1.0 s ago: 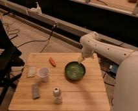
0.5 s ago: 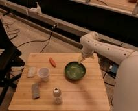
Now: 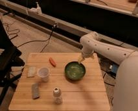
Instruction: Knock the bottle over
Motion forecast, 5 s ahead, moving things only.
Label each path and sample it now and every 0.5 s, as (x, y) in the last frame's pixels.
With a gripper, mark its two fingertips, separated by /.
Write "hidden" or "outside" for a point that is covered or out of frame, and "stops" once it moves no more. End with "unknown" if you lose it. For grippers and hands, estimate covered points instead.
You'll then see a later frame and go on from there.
small clear plastic bottle: (58, 96) (58, 96) (58, 96) (58, 96) (58, 96) (58, 96) (58, 96) (58, 96) (58, 96) (58, 96) (54, 94)
robot's right gripper: (81, 63)/(93, 59) (81, 63)/(93, 59) (84, 63)/(90, 60) (86, 64)/(86, 64) (85, 74)/(85, 74) (85, 88)/(85, 87) (85, 95)/(85, 95) (85, 96)/(85, 96) (79, 100)/(79, 99) (67, 103)/(68, 103) (60, 97)/(61, 96)

